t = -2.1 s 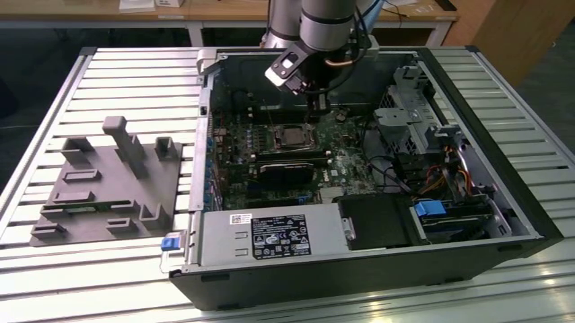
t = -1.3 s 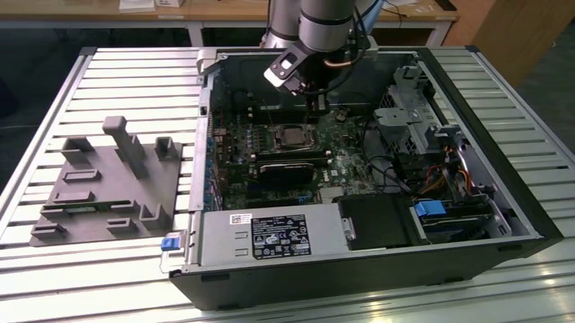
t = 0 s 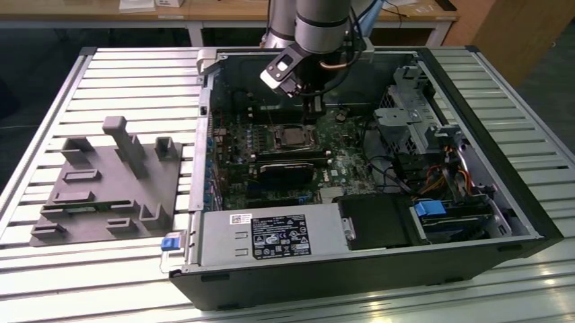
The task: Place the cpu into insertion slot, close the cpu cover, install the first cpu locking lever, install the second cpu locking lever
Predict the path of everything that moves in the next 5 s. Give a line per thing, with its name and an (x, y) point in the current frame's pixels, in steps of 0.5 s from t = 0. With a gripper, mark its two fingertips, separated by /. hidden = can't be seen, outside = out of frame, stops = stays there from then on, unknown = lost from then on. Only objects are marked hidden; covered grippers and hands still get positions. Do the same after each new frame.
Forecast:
metal cpu locking lever: (313, 133) (311, 133) (311, 133) (309, 133) (308, 134) (307, 135) (306, 135) (305, 135) (303, 136) stops
gripper: (308, 128)/(308, 128) (307, 129)/(307, 129) (306, 130)/(306, 130) (304, 131)/(304, 131) (301, 131)/(301, 131) (300, 132)/(300, 132) (300, 132)/(300, 132) (299, 134)/(299, 133) (297, 135)/(297, 135) (294, 136)/(294, 135) (291, 136)/(291, 136)

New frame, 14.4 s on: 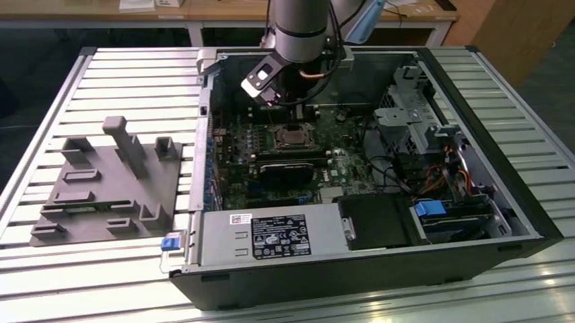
gripper: (293, 134)/(293, 133) (295, 134)/(295, 133) (295, 134)/(295, 133) (295, 132)/(295, 132) (295, 130)/(295, 130) (296, 128)/(296, 128) (296, 126)/(296, 126) (296, 123)/(296, 123) (297, 120)/(297, 120) (297, 117)/(297, 117) (297, 115)/(297, 115)

